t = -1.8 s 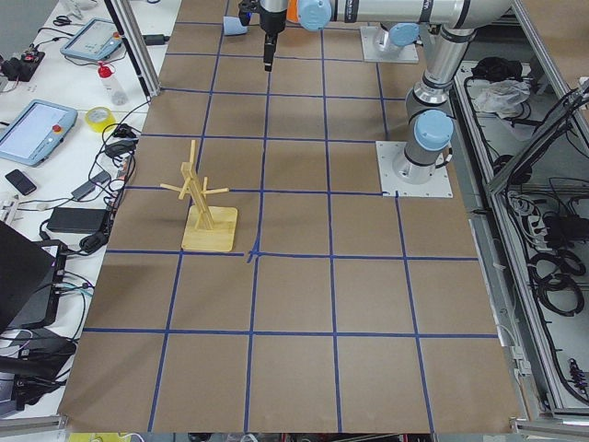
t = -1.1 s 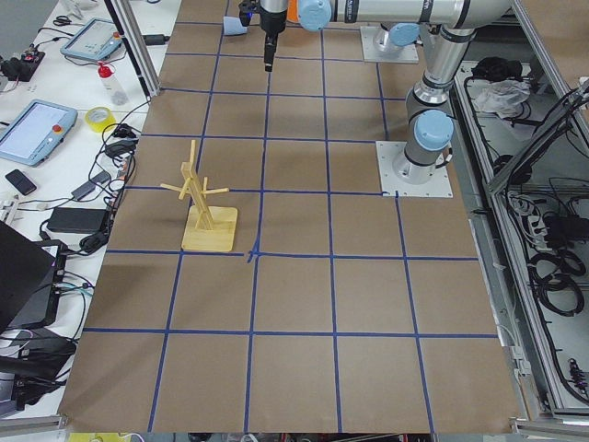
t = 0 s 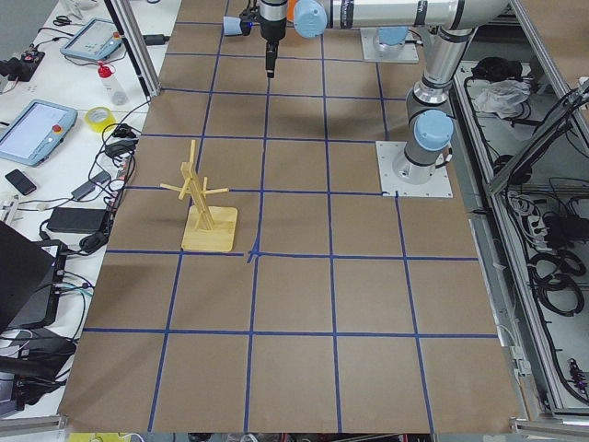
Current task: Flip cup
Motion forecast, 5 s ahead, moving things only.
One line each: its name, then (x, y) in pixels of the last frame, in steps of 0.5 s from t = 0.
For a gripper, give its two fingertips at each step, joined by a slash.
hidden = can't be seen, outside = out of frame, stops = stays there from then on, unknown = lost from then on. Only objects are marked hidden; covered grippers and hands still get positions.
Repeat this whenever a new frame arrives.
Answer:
light blue cup: (235, 26) (235, 26) (235, 26) (235, 26) (235, 26) (235, 26) (235, 23) (237, 20) (238, 18) (241, 27) (243, 36)
robot's right gripper: outside (237, 14)/(234, 3) (235, 23)/(232, 12) (233, 27)/(230, 16) (232, 31)/(229, 20) (233, 34)/(230, 23) (232, 34)/(230, 28) (231, 32)/(231, 28) (234, 26)/(233, 22) (238, 33)/(236, 29) (246, 46)/(242, 42)

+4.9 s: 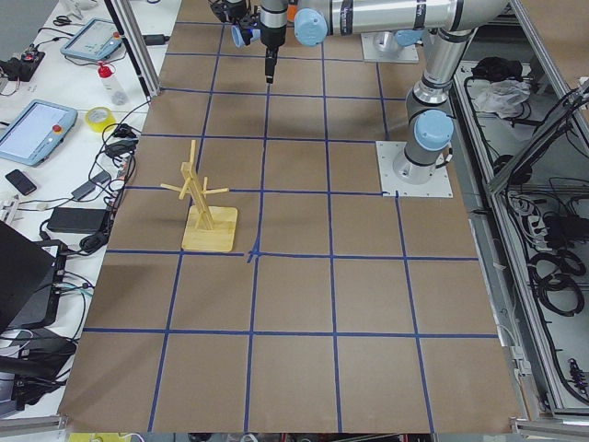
light blue cup: (243, 34) (245, 44) (247, 54) (250, 65) (255, 79) (257, 93) (259, 99) (259, 101) stops
robot's right gripper: (245, 44)/(242, 40) (252, 58)/(247, 54) (251, 63)/(244, 60) (256, 71)/(248, 70) (261, 86)/(253, 86) (262, 99)/(255, 98) (265, 104)/(257, 104) (266, 106)/(255, 106) (268, 107)/(254, 107) (266, 104)/(251, 103) (260, 77)/(243, 74)

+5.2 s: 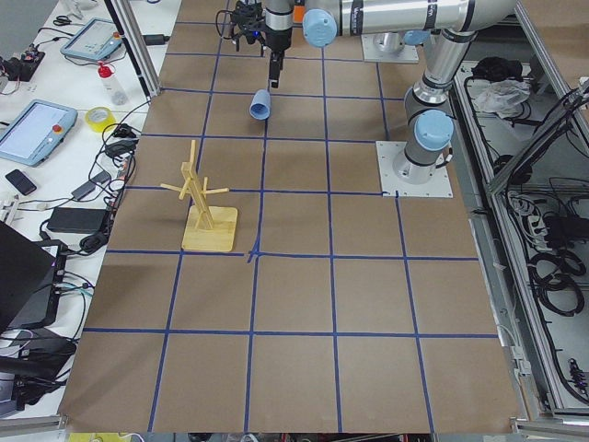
robot's left gripper: (275, 88)/(279, 72) (275, 88)/(279, 72) (275, 89)/(279, 73) (273, 85)/(277, 67) (266, 86)/(271, 67) (257, 101)/(262, 79) (257, 107)/(261, 85) (257, 113)/(261, 90) (262, 113)/(264, 90) (261, 105)/(263, 85) (261, 92)/(262, 85)
robot's right gripper: (260, 62)/(242, 58) (258, 22)/(240, 14) outside outside outside outside outside outside outside stops

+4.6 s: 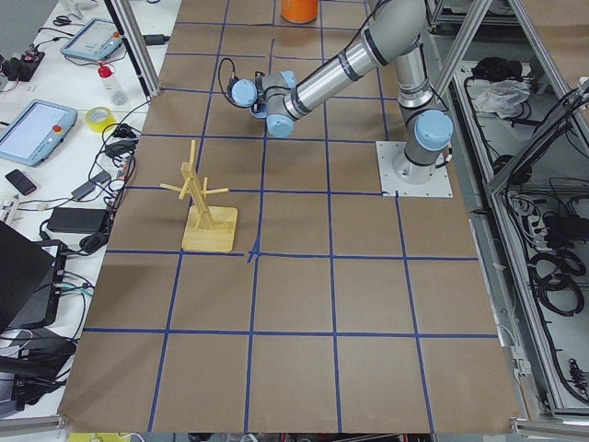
light blue cup: (260, 105) (257, 100) (253, 95) (243, 107) (234, 121) (232, 129) (231, 136) (230, 141) stops
robot's left gripper: (261, 102)/(263, 83) (261, 90)/(262, 87) (257, 85)/(258, 84) (245, 95)/(245, 94) (236, 110)/(237, 110) (233, 119)/(233, 118) (234, 125)/(234, 124) (232, 130)/(233, 130) (232, 132)/(233, 131) (224, 125)/(230, 113) (239, 84)/(245, 67)

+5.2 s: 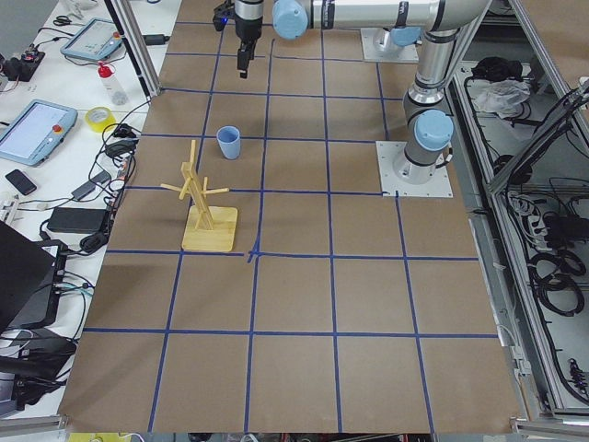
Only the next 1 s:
robot's left gripper: (253, 70)/(259, 53) (276, 56)/(280, 38) (276, 56)/(280, 39)

